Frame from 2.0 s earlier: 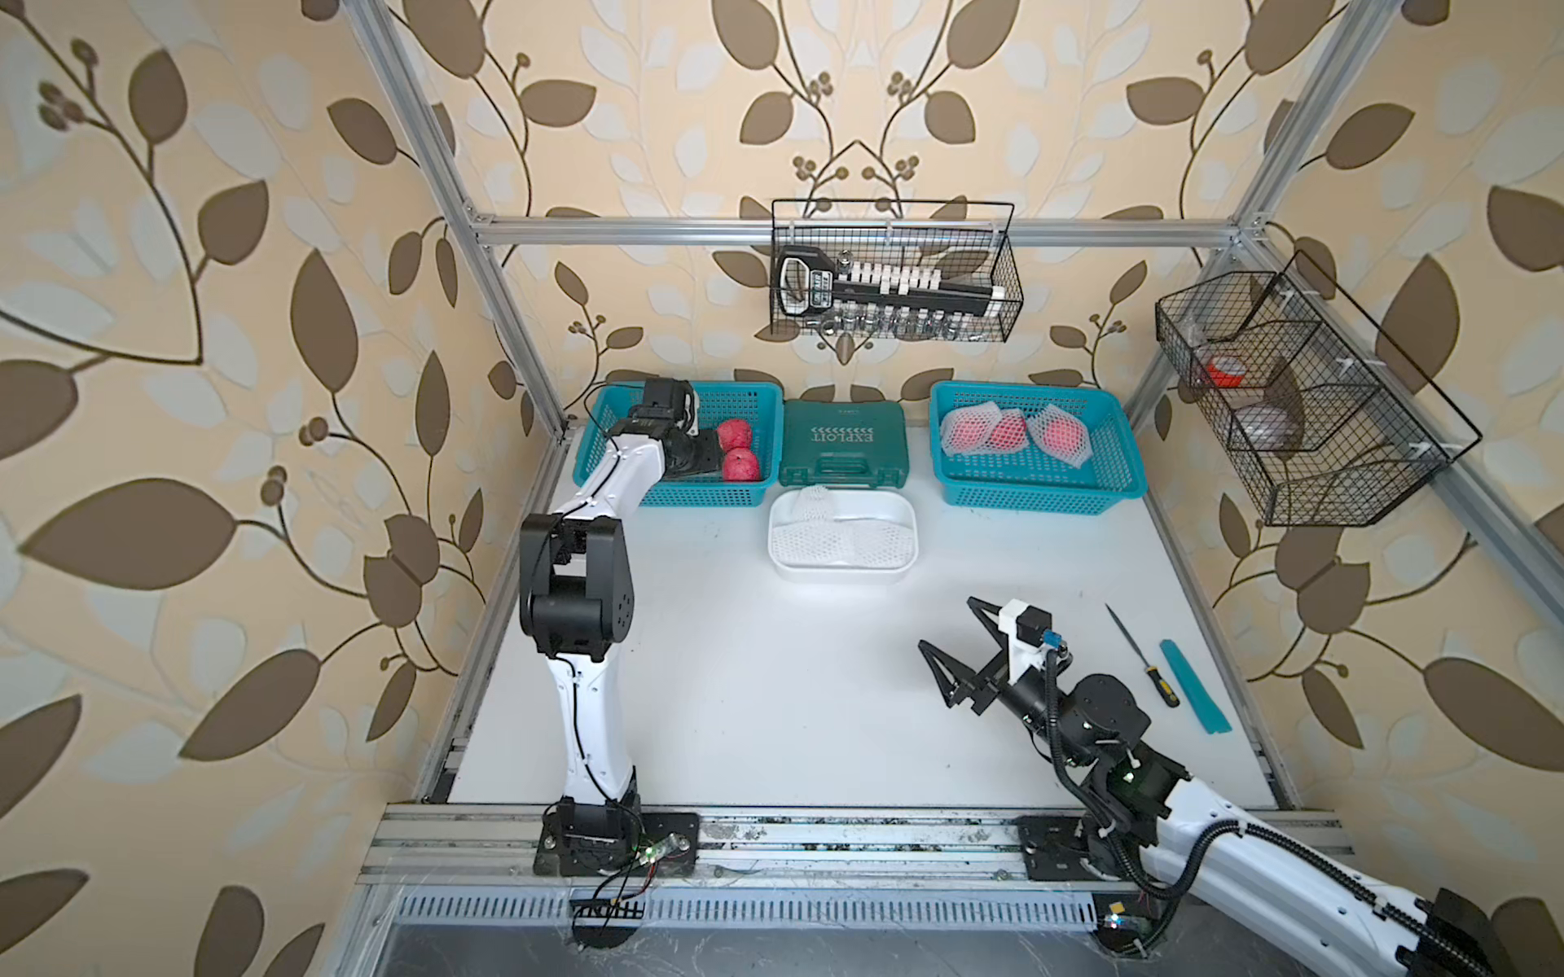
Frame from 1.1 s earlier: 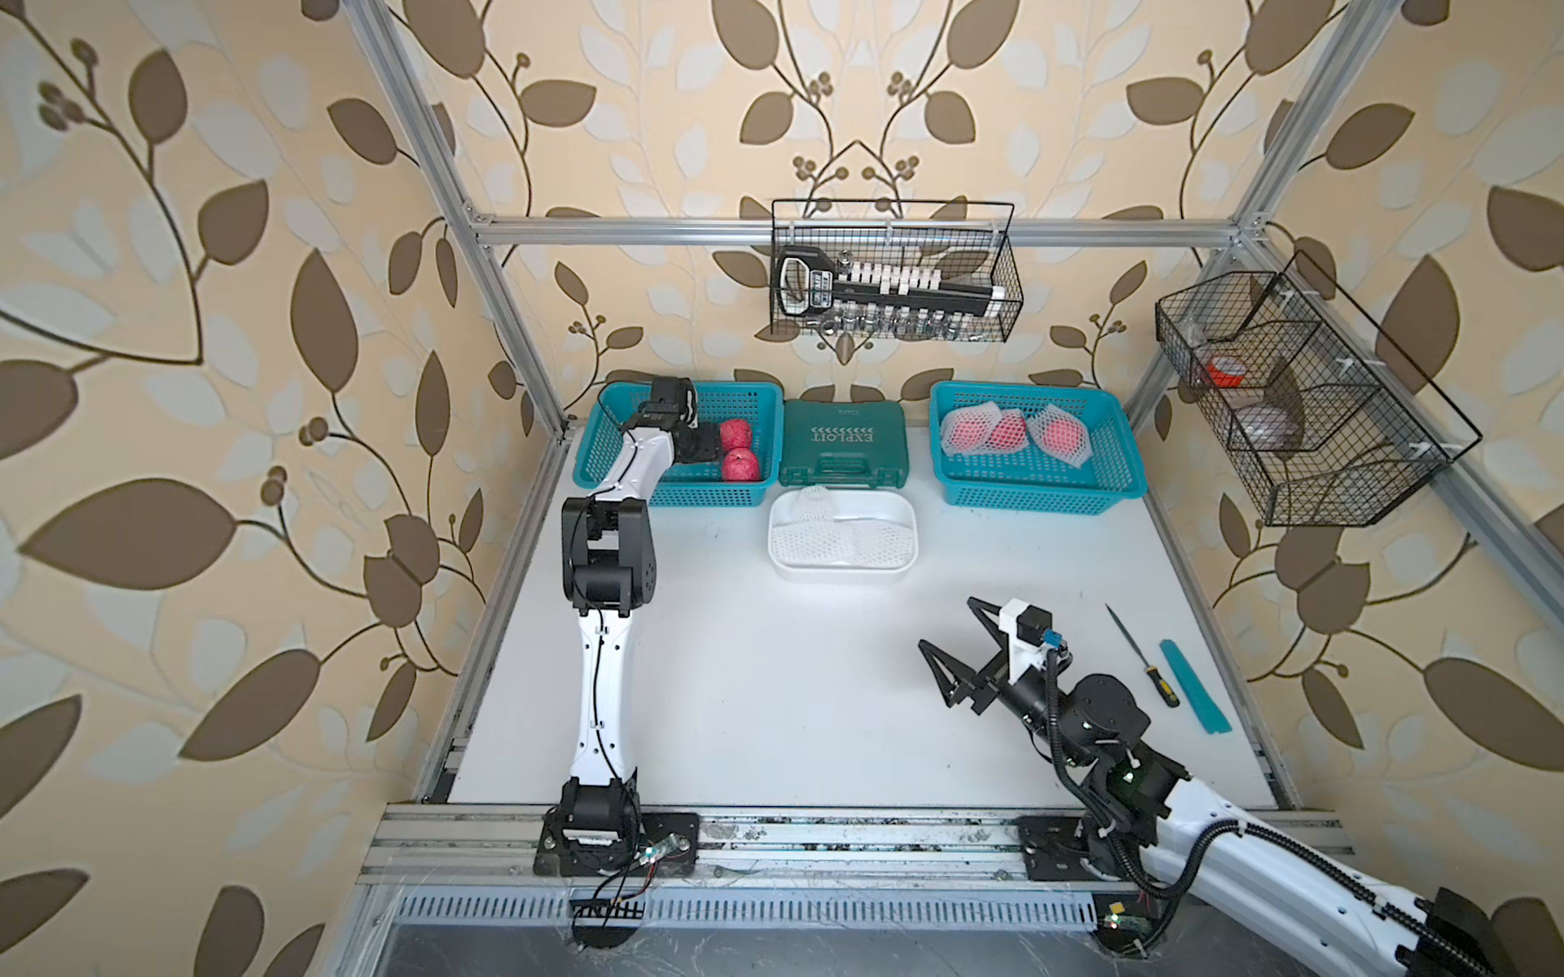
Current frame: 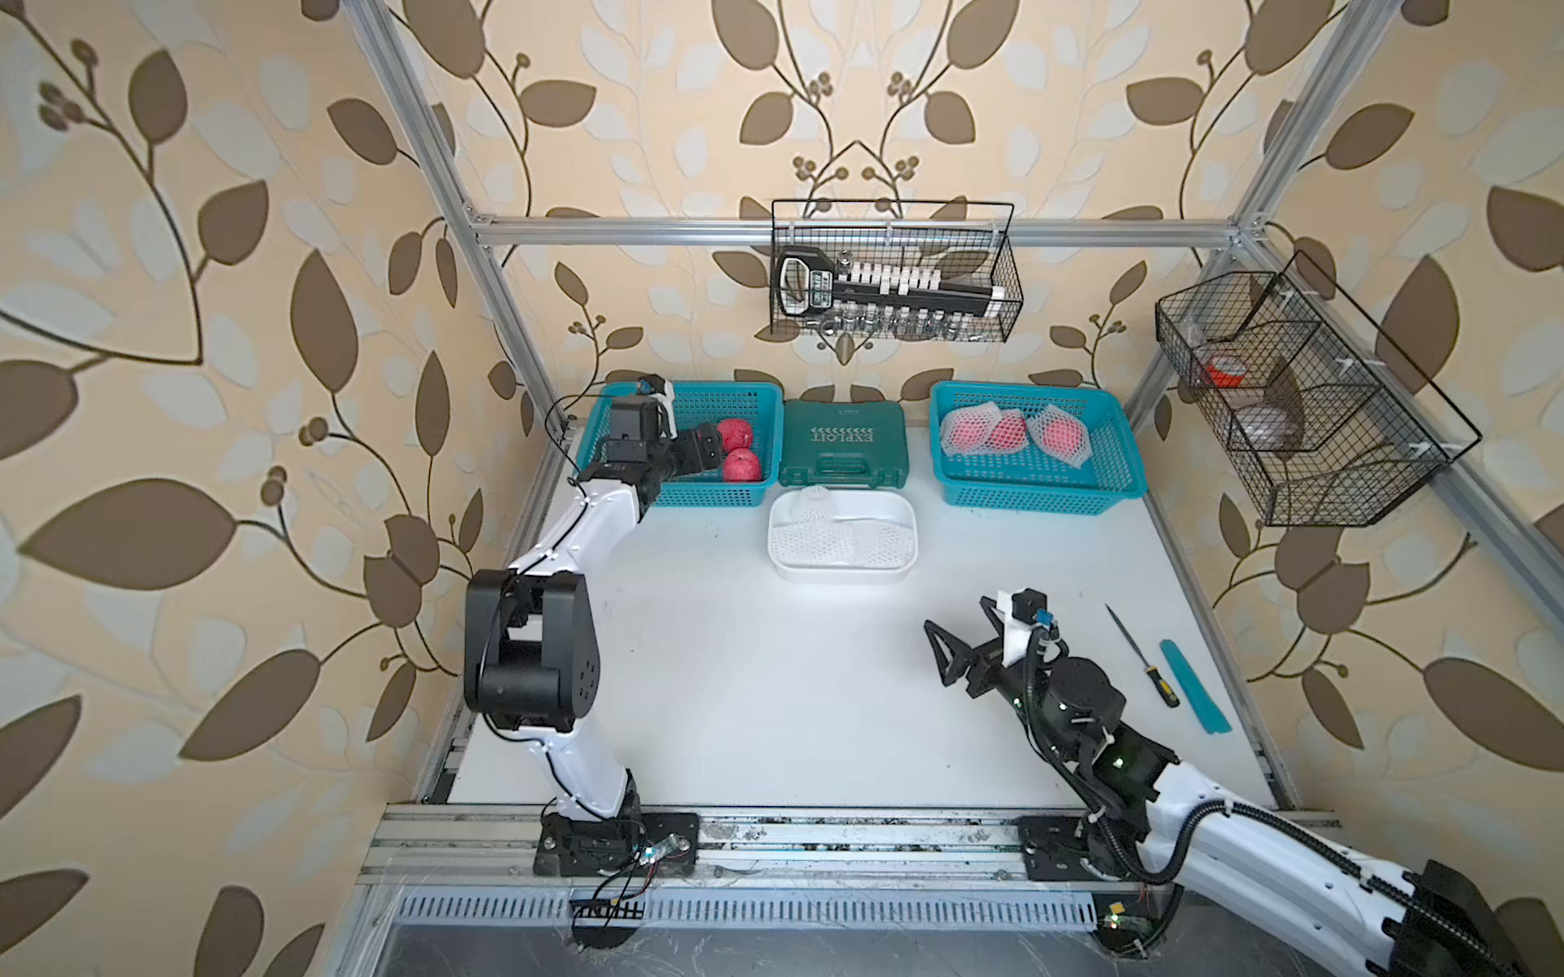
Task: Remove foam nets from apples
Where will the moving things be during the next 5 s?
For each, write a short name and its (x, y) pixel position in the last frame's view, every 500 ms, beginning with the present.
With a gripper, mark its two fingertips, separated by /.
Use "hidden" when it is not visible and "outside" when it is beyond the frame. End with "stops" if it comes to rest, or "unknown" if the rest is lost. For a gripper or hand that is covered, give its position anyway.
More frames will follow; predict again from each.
robot's left gripper: (674, 447)/(724, 438) (789, 527)/(841, 540) (819, 581)/(870, 608) (814, 594)/(865, 623) (814, 594)/(865, 624) (812, 597)/(863, 628) (810, 604)/(861, 635) (811, 603)/(862, 633) (809, 604)/(860, 635) (806, 597)/(859, 629) (800, 591)/(854, 622)
robot's right gripper: (927, 623)/(980, 601) (1005, 462)/(1056, 483) (998, 417)/(1045, 435) (1000, 435)/(1053, 433) (1023, 441)/(1074, 422) (1041, 440)/(1092, 425) (1036, 436)/(1083, 423) (1028, 433)/(1073, 421) (1035, 438)/(1075, 430) (1039, 441)/(1071, 438) (1042, 447)/(1073, 444)

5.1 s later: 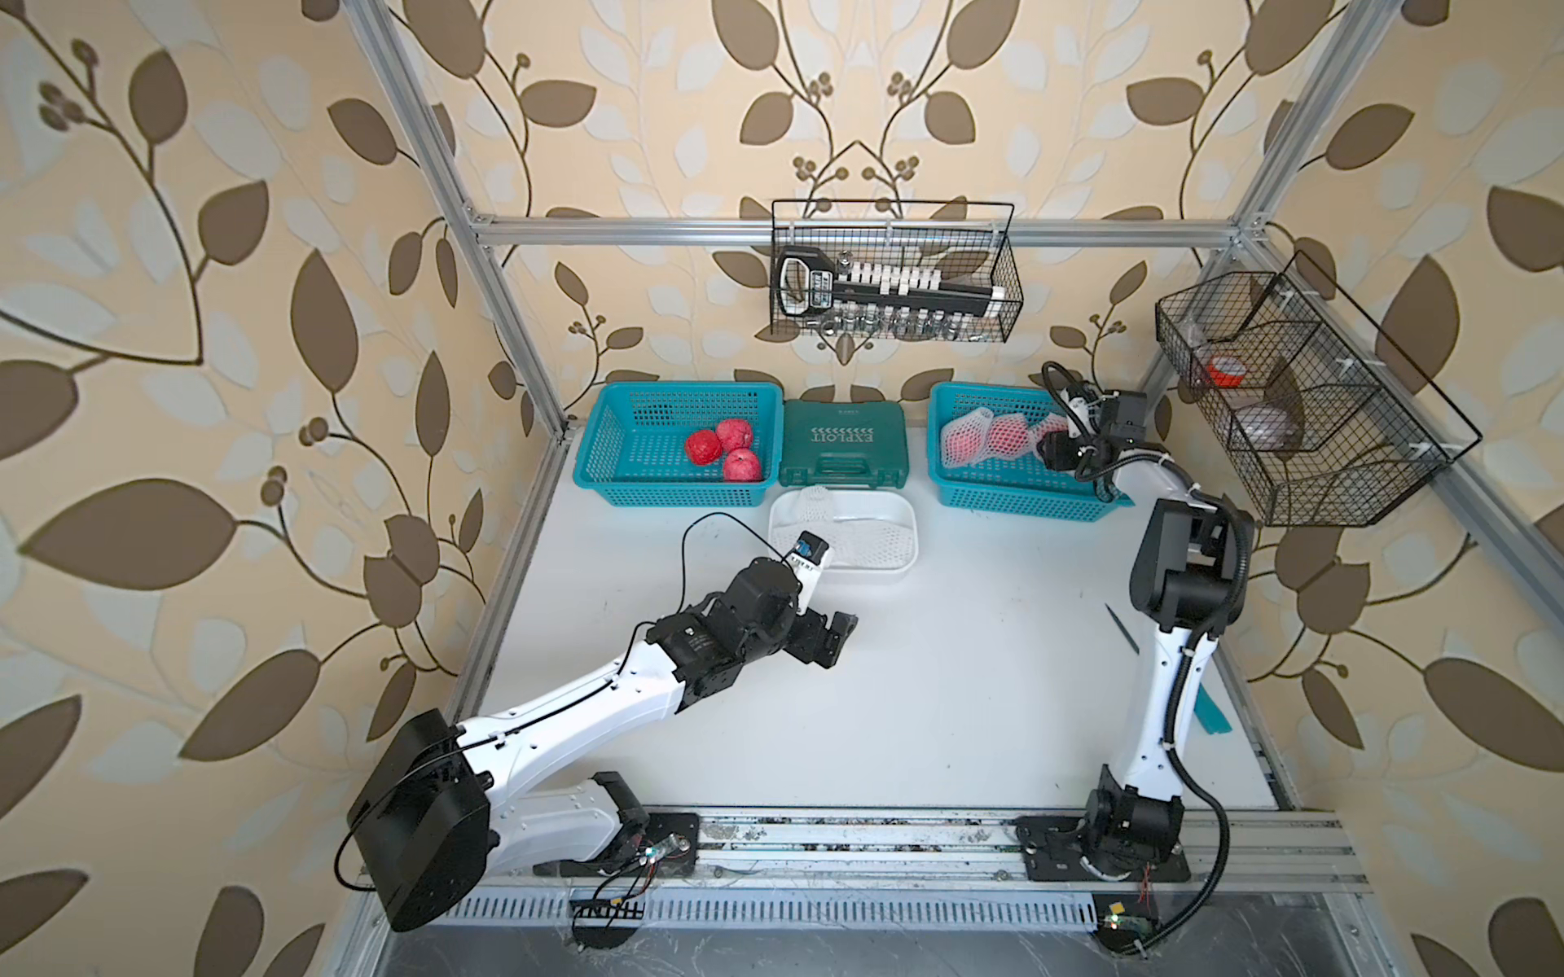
red apple: (1053, 440) (1046, 428) (1049, 415) (1007, 453) (934, 554) (872, 637) (860, 646) stops
white foam net: (1051, 437) (1045, 425) (1046, 412) (1002, 450) (929, 553) (868, 636) stops
robot's left gripper: (799, 590)/(854, 621) (795, 587)/(850, 618) (793, 585)/(849, 615) (785, 592)/(841, 622) (775, 606)/(830, 637) (763, 607)/(819, 637) (761, 610)/(816, 642) (804, 612)/(849, 648) (848, 630)/(883, 668) stops
robot's right gripper: (1041, 444)/(1072, 442) (1039, 434)/(1072, 430) (1043, 408)/(1079, 404) (975, 484)/(1008, 471) (891, 629)/(916, 608) (865, 660)/(897, 640) (843, 670)/(881, 637) (867, 604)/(909, 577) (918, 634)/(949, 639) (907, 651)/(930, 666) (895, 662)/(910, 673)

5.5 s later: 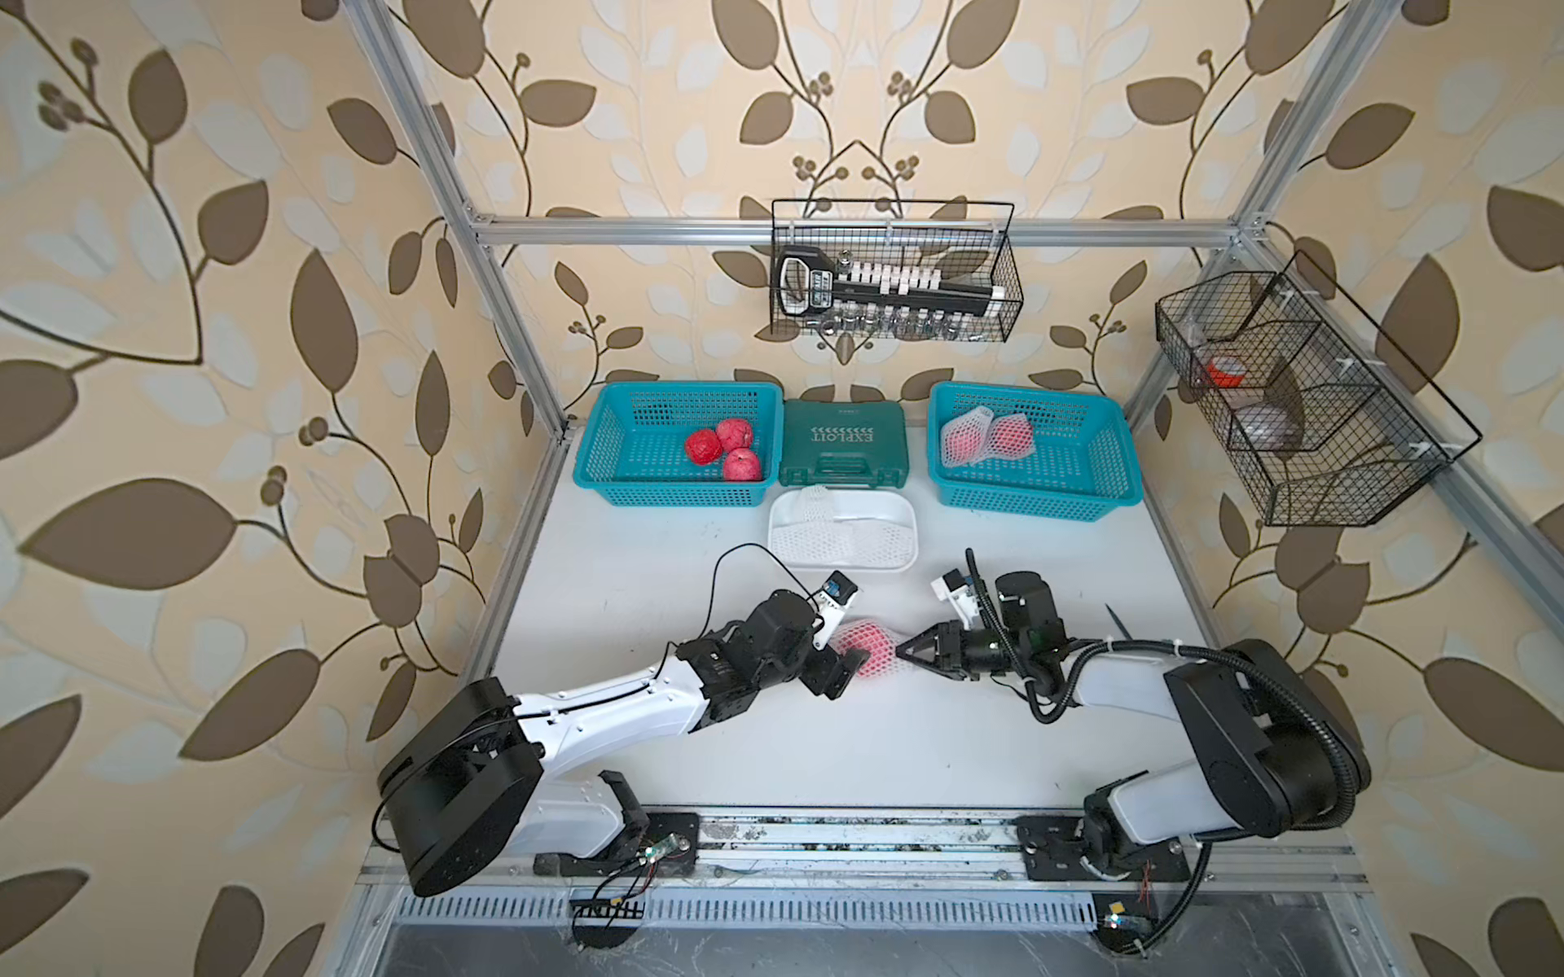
robot's left gripper: (826, 618)/(866, 656) (812, 612)/(855, 649) (803, 611)/(848, 648) (784, 602)/(834, 637) (781, 604)/(832, 639) (778, 604)/(829, 639) (777, 605)/(830, 640) (776, 599)/(830, 635) stops
robot's right gripper: (897, 652)/(904, 656) (887, 642)/(895, 646) (891, 640)/(895, 641) (886, 621)/(888, 620) (871, 625)/(875, 624) (860, 623)/(865, 620) (856, 616)/(862, 613) (846, 606)/(891, 583) (847, 636)/(897, 613) (857, 636)/(869, 630) (855, 621)/(862, 617)

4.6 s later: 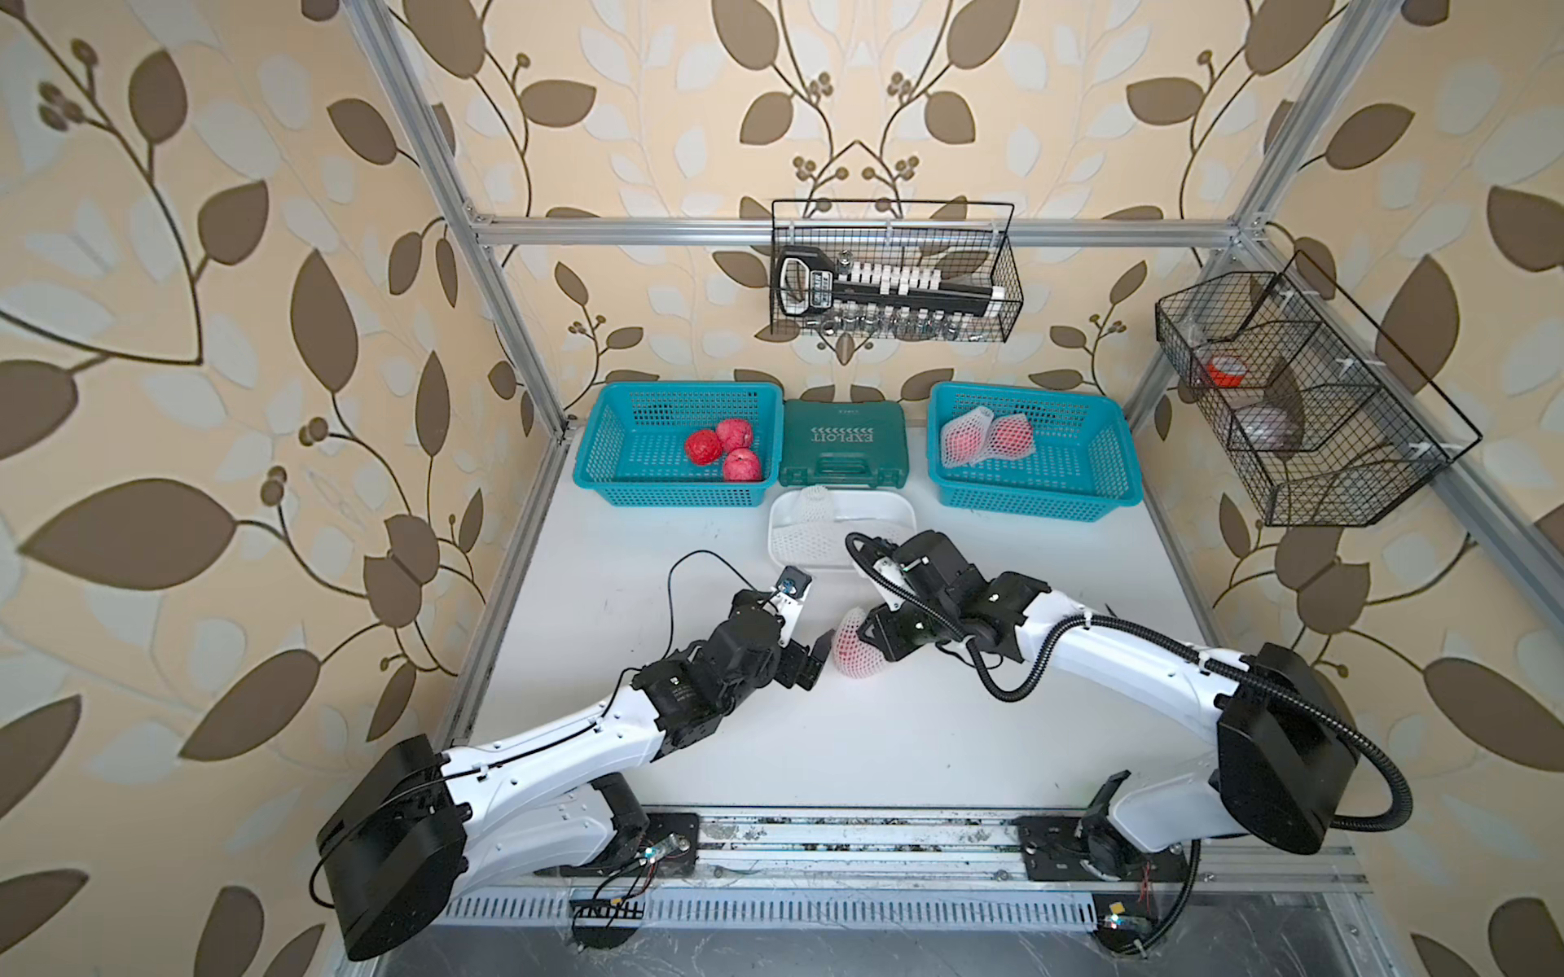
white foam net: (858, 642) (858, 635) (860, 625) (877, 506) (857, 504) (834, 508) (821, 516) (831, 519) stops
robot's left gripper: (775, 598)/(830, 634) (768, 593)/(825, 626) (769, 593)/(826, 626) (781, 543)/(843, 578) (782, 530)/(840, 557) (748, 525)/(796, 535) (772, 529)/(813, 540) (802, 532)/(837, 545) (814, 531)/(845, 543) (821, 536)/(853, 551) (818, 535)/(857, 553)
robot's right gripper: (859, 635)/(867, 631) (857, 619)/(863, 615) (858, 605)/(864, 602) (895, 498)/(899, 496) (881, 491)/(885, 491) (826, 506)/(830, 507) (844, 508)/(850, 510) (850, 519)/(862, 523) (852, 500)/(884, 507) (888, 505)/(925, 507) (911, 573)/(953, 567)

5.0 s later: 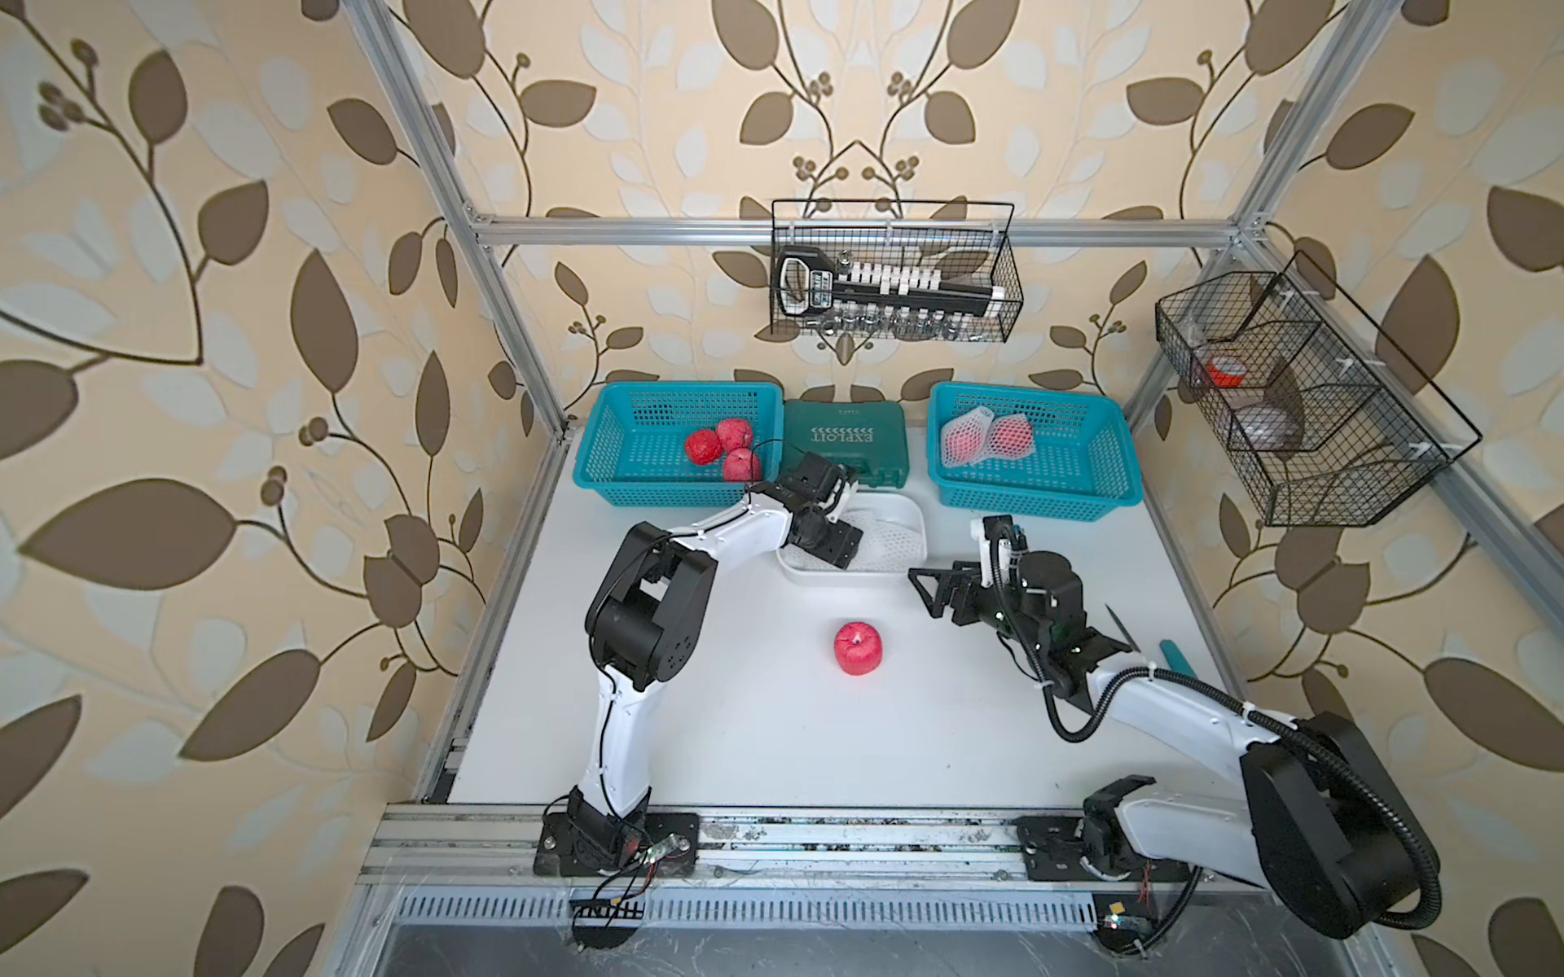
red apple: (858, 647) (858, 647) (858, 647) (858, 647) (853, 644) (847, 630) (756, 475) hidden hidden hidden (648, 476)
robot's left gripper: (818, 535)/(857, 553) (811, 530)/(864, 556) (853, 623)/(896, 665) (848, 631)/(887, 666) (827, 645)/(865, 678) (828, 633)/(860, 660) (738, 459)/(777, 465) (683, 473)/(718, 471) (684, 469)/(728, 468) (695, 469)/(741, 464) (787, 554)/(837, 568)
robot's right gripper: (911, 573)/(953, 567) (920, 580)/(963, 567) (927, 595)/(969, 570) (939, 621)/(984, 593) (934, 622)/(980, 596) (933, 621)/(979, 596) (933, 619)/(978, 595) (934, 618)/(979, 594) (934, 619)/(979, 595) (946, 526)/(997, 523) (998, 423)/(1047, 442)

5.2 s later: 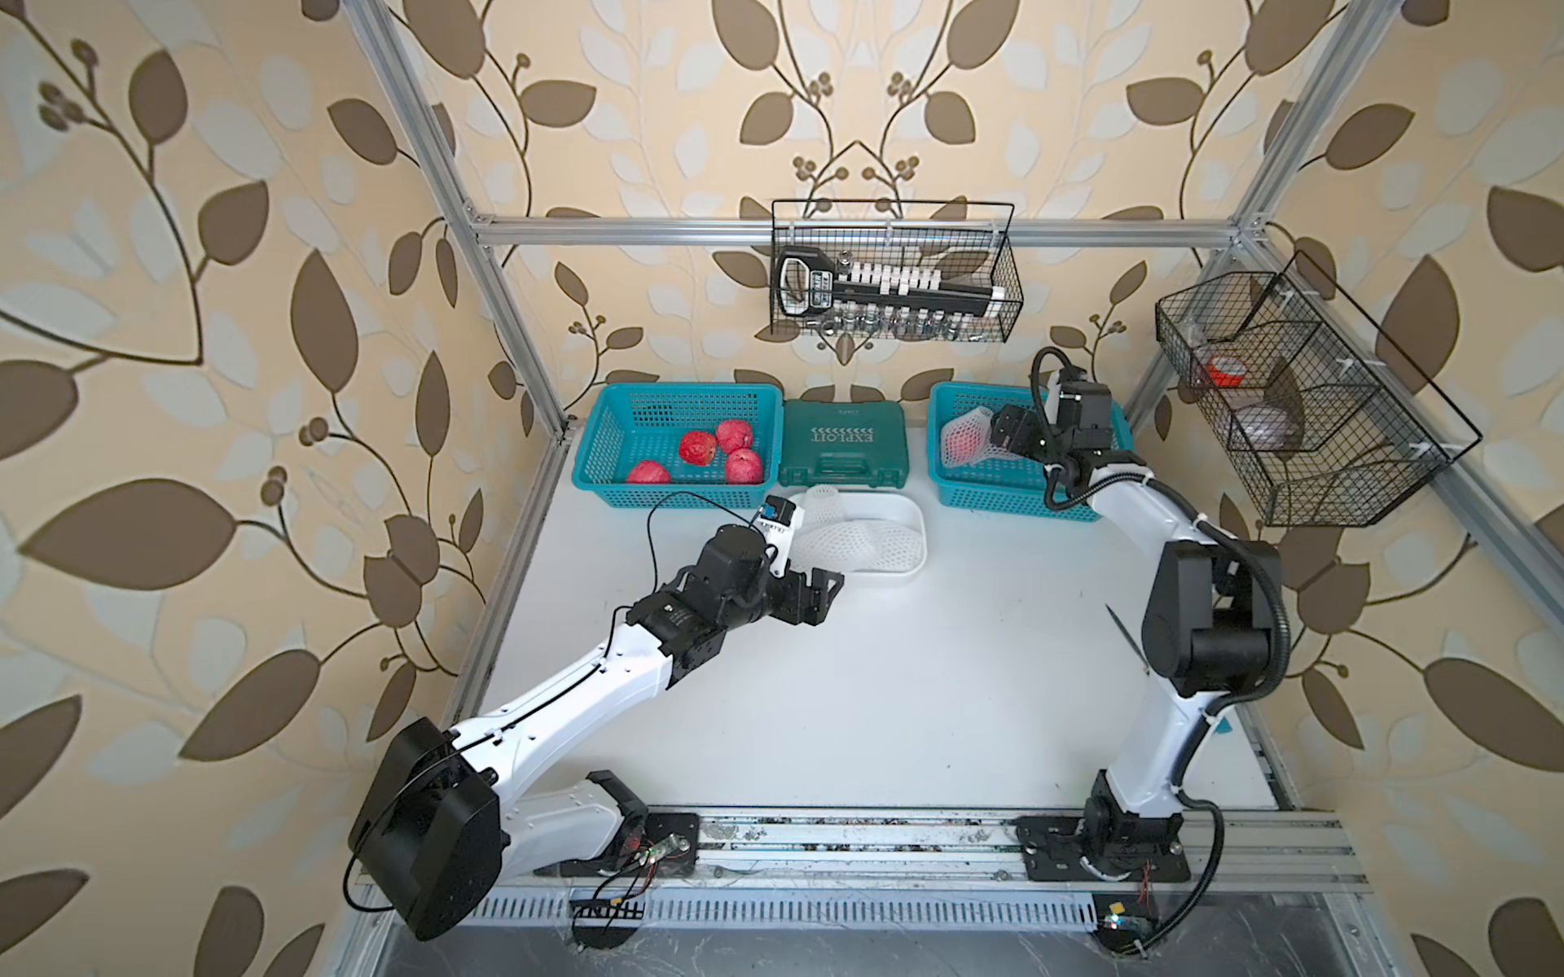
apple in foam net: (1009, 437) (1009, 437) (1009, 437) (1009, 437) (1009, 437) (1009, 437) (1018, 422) (1029, 408) (1001, 451) (933, 548) (887, 616)
robot's left gripper: (789, 563)/(840, 578) (792, 566)/(841, 581) (792, 567)/(842, 582) (793, 570)/(842, 585) (793, 575)/(842, 589) (794, 574)/(842, 588) (791, 572)/(841, 587) (789, 570)/(839, 585) (791, 578)/(840, 600) (814, 610)/(852, 649) (836, 631)/(867, 689)
robot's right gripper: (995, 418)/(1045, 435) (993, 419)/(1044, 426) (1000, 426)/(1049, 432) (992, 421)/(1039, 428) (992, 428)/(1033, 435) (996, 432)/(1028, 438) (1009, 415)/(1041, 420) (1028, 395)/(1062, 400) (1014, 427)/(1049, 432) (910, 572)/(933, 569) (867, 621)/(888, 619)

